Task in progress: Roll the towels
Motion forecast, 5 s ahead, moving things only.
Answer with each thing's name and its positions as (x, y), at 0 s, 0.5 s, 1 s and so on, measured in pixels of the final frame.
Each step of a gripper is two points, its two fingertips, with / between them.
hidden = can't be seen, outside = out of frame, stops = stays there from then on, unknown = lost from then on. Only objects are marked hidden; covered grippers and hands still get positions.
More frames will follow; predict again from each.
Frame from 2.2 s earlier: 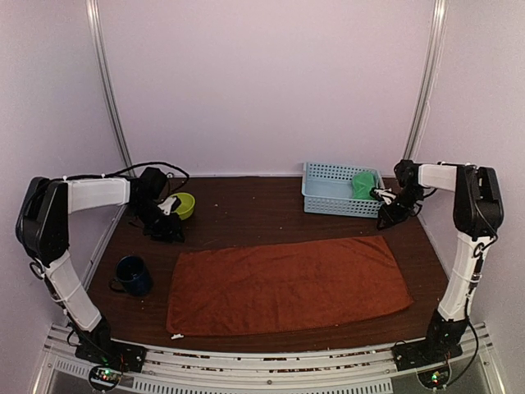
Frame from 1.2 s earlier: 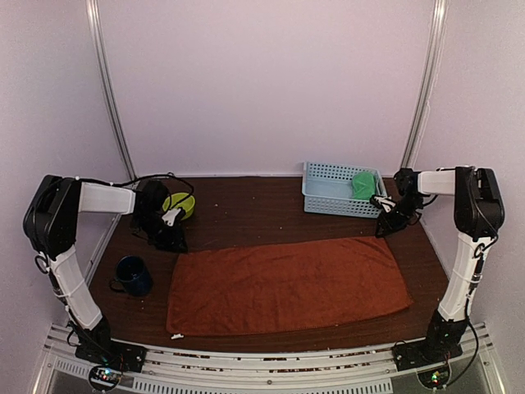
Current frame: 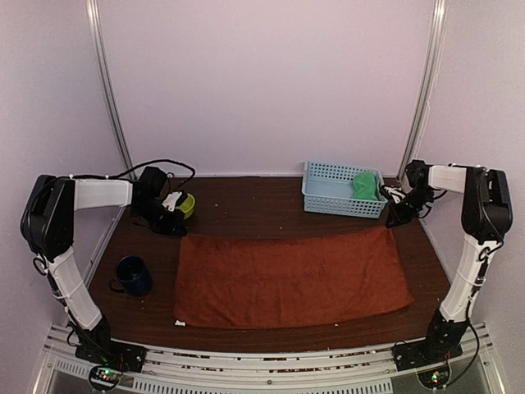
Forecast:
rust-red towel: (290, 279) (292, 271) (294, 255) (295, 263) (295, 270) (295, 273) stops
robot's left gripper: (185, 234)/(185, 234) (188, 223)/(188, 223) (190, 211)/(190, 211) (187, 227)/(187, 227) (181, 255)/(181, 255) (178, 264)/(178, 264) (177, 269)/(177, 269) (174, 277)/(175, 277) (177, 282)/(178, 282) (170, 255)/(178, 256) (202, 258)/(202, 258)
robot's right gripper: (388, 225)/(388, 225) (392, 220)/(392, 220) (396, 207)/(397, 207) (397, 226)/(397, 226) (406, 236)/(406, 236) (411, 248)/(411, 248) (412, 261)/(412, 260) (414, 269)/(414, 269) (413, 278)/(414, 277) (422, 265)/(424, 259) (394, 255)/(396, 252)

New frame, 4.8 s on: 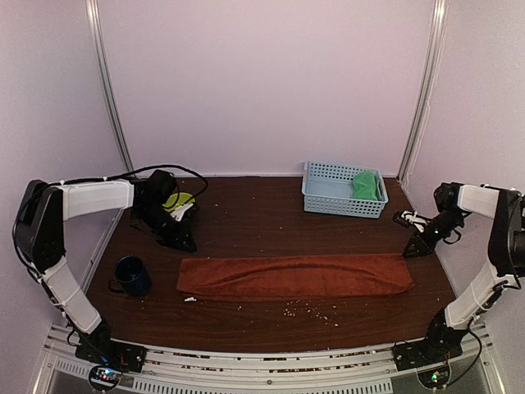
rust-red towel: (295, 277) (296, 273) (296, 264) stops
robot's left gripper: (195, 251)/(196, 251) (199, 258)/(199, 258) (199, 236)/(201, 236) (223, 252)/(224, 252) (200, 281)/(201, 281) (197, 264)/(202, 266) (209, 250)/(212, 250) (202, 261)/(208, 262) (203, 251)/(211, 252) (196, 255)/(207, 258) (189, 259)/(200, 262)
robot's right gripper: (403, 256)/(406, 252) (392, 256)/(396, 253) (392, 248)/(398, 244) (377, 258)/(380, 252) (393, 278)/(396, 272) (399, 272)/(401, 264) (389, 246)/(393, 240) (391, 252)/(397, 247) (392, 235)/(399, 229) (400, 260)/(410, 255) (403, 261)/(406, 260)

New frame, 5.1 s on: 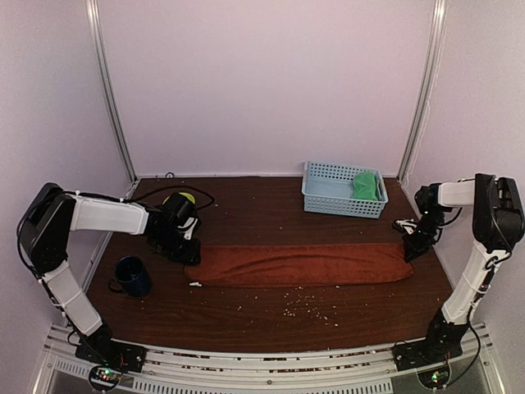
rust-red towel: (298, 265) (308, 263) (310, 262) (309, 261) (317, 256) (330, 250) (321, 252) (305, 256) (297, 257) (291, 258) (288, 259)
robot's left gripper: (188, 259)/(199, 261) (186, 261)/(197, 263) (187, 263)/(198, 265) (187, 263)/(198, 265) (195, 265)/(201, 266) (217, 268)/(222, 269) (228, 265)/(234, 267) (208, 263)/(215, 265) (207, 268)/(214, 269) (216, 274)/(223, 274) (217, 274)/(223, 274)
robot's right gripper: (405, 261)/(406, 260) (416, 247)/(417, 247) (415, 237)/(415, 237) (411, 229)/(411, 229) (409, 210)/(409, 210) (427, 199)/(428, 199) (388, 205)/(388, 205) (327, 230)/(327, 230) (287, 234)/(287, 233) (257, 243)/(257, 243) (247, 253)/(247, 253)

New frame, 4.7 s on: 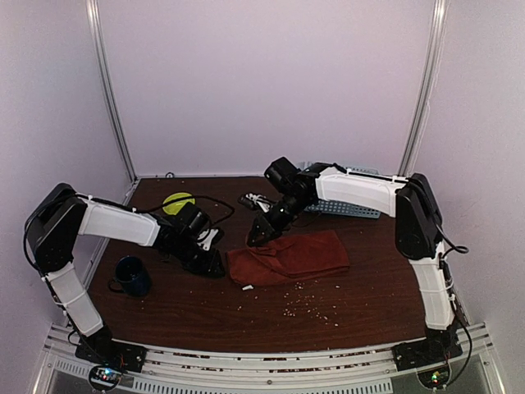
rust-red towel: (289, 259) (287, 259) (280, 261) stops
robot's left gripper: (218, 274)/(225, 274) (216, 274)/(223, 274) (215, 277)/(221, 276) (216, 276)/(222, 275) (205, 272)/(214, 271) (207, 249)/(219, 249) (218, 245)/(227, 249) (218, 248)/(226, 251) (218, 251)/(226, 254) (215, 251)/(222, 254) (210, 245)/(217, 248)
robot's right gripper: (251, 244)/(251, 244) (241, 257)/(241, 257) (232, 257)/(232, 257) (227, 261)/(227, 261) (217, 262)/(226, 261) (253, 251)/(257, 242) (255, 261)/(256, 248) (242, 270)/(241, 257) (237, 266)/(238, 261) (234, 263)/(236, 250) (235, 264)/(237, 254)

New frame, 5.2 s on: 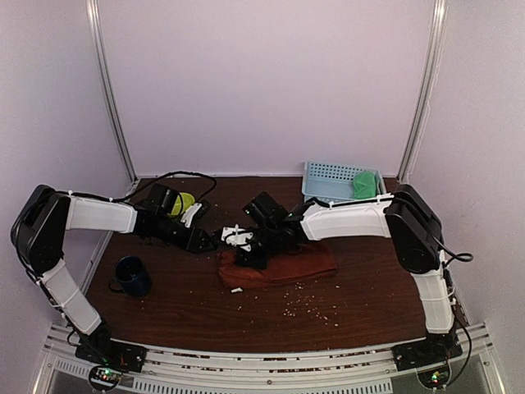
robot's left gripper: (209, 245)/(216, 248) (209, 245)/(216, 247) (208, 242)/(216, 245) (207, 245)/(216, 248) (219, 254)/(229, 263) (225, 252)/(232, 263) (227, 255)/(229, 257) (211, 248)/(215, 251) (205, 226)/(216, 233) (223, 271)/(228, 273) (222, 267)/(228, 269)
robot's right gripper: (236, 264)/(237, 259) (235, 264)/(235, 262) (225, 277)/(226, 273) (221, 264)/(224, 251) (289, 258)/(292, 251) (298, 260)/(301, 255) (299, 261)/(303, 255) (304, 263)/(308, 257) (301, 228)/(306, 222) (298, 235)/(302, 230) (312, 253)/(317, 247)

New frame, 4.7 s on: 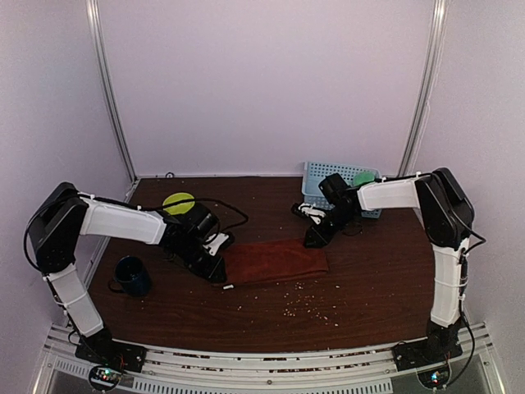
rust-red towel: (270, 262) (277, 263) (278, 263) (279, 263) stops
robot's left gripper: (220, 278)/(225, 280) (224, 236)/(232, 240) (225, 243)/(233, 247) (226, 271)/(230, 273) (234, 222)/(241, 224) (236, 198)/(255, 223) (285, 256)/(289, 278) (286, 295)/(285, 314) (285, 306)/(285, 310) (284, 295)/(285, 296) (281, 299)/(281, 299)
robot's right gripper: (306, 246)/(310, 240) (321, 266)/(325, 261) (316, 244)/(321, 237) (325, 266)/(329, 259) (323, 300)/(324, 294) (339, 231)/(349, 212) (345, 239)/(352, 227) (342, 245)/(348, 233) (349, 238)/(354, 225) (337, 295)/(334, 277) (306, 307)/(302, 287)

